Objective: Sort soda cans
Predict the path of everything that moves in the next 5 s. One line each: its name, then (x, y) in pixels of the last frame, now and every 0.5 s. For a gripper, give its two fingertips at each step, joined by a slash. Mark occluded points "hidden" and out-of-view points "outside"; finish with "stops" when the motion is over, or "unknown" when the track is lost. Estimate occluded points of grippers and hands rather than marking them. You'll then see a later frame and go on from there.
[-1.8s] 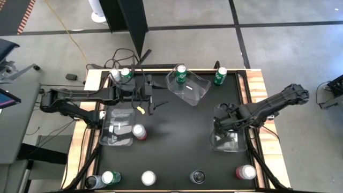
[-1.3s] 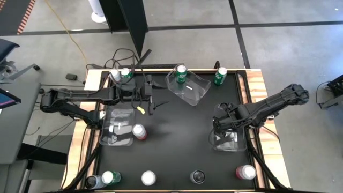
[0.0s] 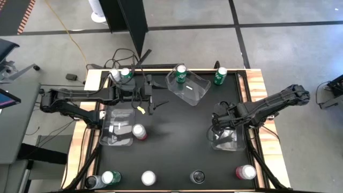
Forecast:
left gripper: (169, 101)/(168, 88) (169, 101)/(168, 88) (169, 101)/(168, 88) (169, 102)/(168, 88) (169, 102)/(168, 88) (168, 107)/(167, 93) (168, 114)/(166, 99) (167, 121)/(165, 106) (167, 125)/(164, 111) stops
right gripper: (215, 116)/(223, 124) (215, 116)/(223, 125) (215, 116)/(223, 126) (215, 115)/(223, 127) (215, 117)/(223, 130) (213, 127)/(221, 141) (208, 142)/(217, 157) (203, 157)/(214, 174) (198, 166)/(210, 182) (193, 168)/(204, 183) (192, 170)/(202, 184)

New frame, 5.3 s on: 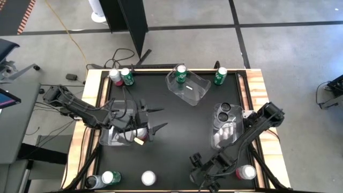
silver soda can: (197, 176) (197, 176) (204, 159) (219, 140) (223, 133) (221, 133) stops
right gripper: (191, 171)/(200, 184) (192, 172)/(199, 182) (200, 153)/(204, 166) (217, 134)/(217, 147) (220, 127)/(221, 140) (217, 127)/(220, 139) (217, 126)/(221, 138) (217, 125)/(221, 137) (216, 124)/(220, 137) (215, 122)/(218, 138) (211, 121)/(213, 137)

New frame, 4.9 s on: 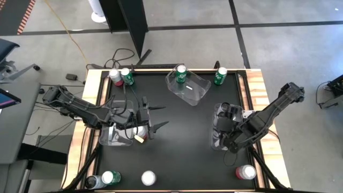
left gripper: (169, 122)/(166, 107) (168, 112)/(163, 100) (158, 124)/(155, 111) (143, 135)/(141, 121) (140, 136)/(140, 122) (140, 136)/(141, 122) (142, 135)/(142, 121) (144, 135)/(143, 120) (141, 136)/(141, 121) (141, 137)/(141, 122) (144, 135)/(143, 120)
right gripper: (214, 121)/(217, 138) (198, 118)/(197, 133) (201, 129)/(203, 144) (211, 124)/(212, 140) (213, 114)/(213, 130) (214, 109)/(213, 126) stops

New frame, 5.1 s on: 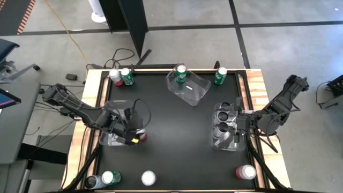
left gripper: (144, 135)/(144, 120) (141, 128)/(140, 114) (139, 122)/(137, 108) (142, 130)/(140, 116) (143, 136)/(143, 121) (142, 138)/(143, 124) stops

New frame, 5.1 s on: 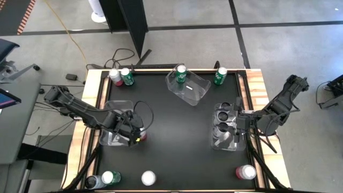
red and white soda can: (139, 132) (139, 132) (140, 130) (139, 127) (133, 120) (128, 113) hidden hidden hidden hidden hidden
left gripper: (140, 139)/(144, 126) (140, 138)/(143, 128) (141, 137)/(144, 126) (139, 133)/(142, 122) (133, 126)/(136, 116) (128, 120)/(131, 109) (129, 116)/(131, 106) stops

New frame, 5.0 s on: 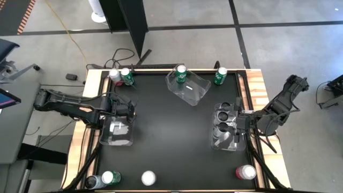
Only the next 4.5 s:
left gripper: (128, 117)/(129, 106) (128, 117)/(129, 106) (129, 118)/(130, 104) (130, 115)/(130, 100) (134, 119)/(132, 104) (138, 138)/(138, 124) (142, 158)/(144, 143) (145, 172)/(148, 157) (145, 177)/(150, 163) (145, 182)/(152, 170)
right gripper: (214, 109)/(213, 125) (214, 109)/(213, 125) (214, 109)/(213, 125) (214, 107)/(212, 123) (210, 109)/(207, 124) (200, 120)/(199, 136) (190, 132)/(192, 147) (184, 140)/(188, 155) (185, 141)/(189, 157) (186, 143)/(190, 159)

